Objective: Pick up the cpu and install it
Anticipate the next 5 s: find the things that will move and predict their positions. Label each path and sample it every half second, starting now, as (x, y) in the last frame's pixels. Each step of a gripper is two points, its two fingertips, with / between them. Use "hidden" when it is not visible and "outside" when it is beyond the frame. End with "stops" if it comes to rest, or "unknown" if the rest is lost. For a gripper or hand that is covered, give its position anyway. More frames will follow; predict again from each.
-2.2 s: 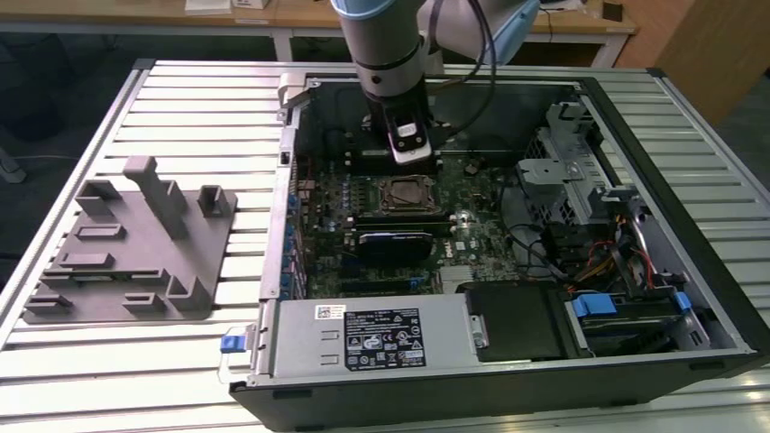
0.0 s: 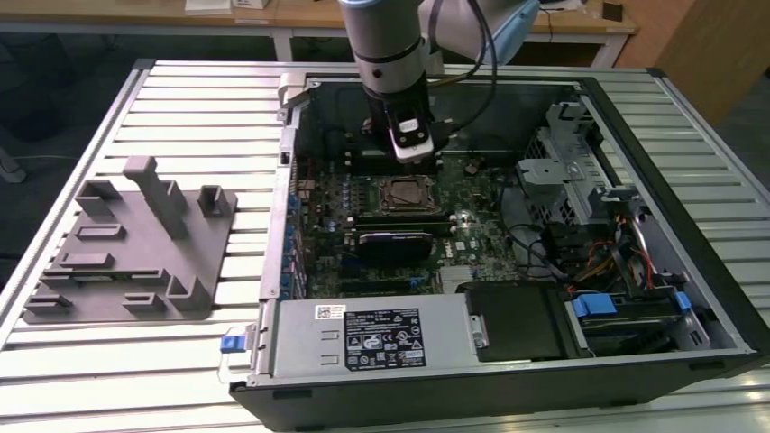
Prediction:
gripper: (412, 170)/(412, 170) (412, 173)/(411, 173) (410, 176)/(410, 176) (409, 178)/(409, 178) (409, 178)/(409, 178) (409, 179)/(409, 179) (409, 183)/(408, 183) (408, 185)/(408, 185) (405, 185)/(405, 185) (397, 187)/(396, 187) (391, 187)/(391, 187)

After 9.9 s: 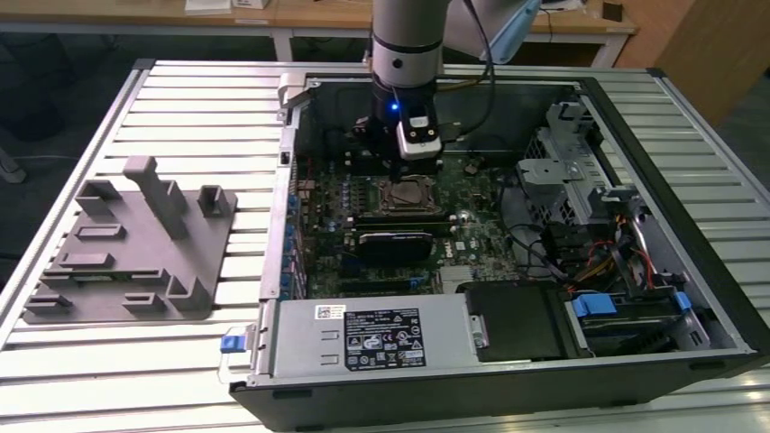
gripper: (396, 179)/(395, 179) (397, 178)/(397, 178) (401, 179)/(401, 179) (406, 181)/(405, 181) stops

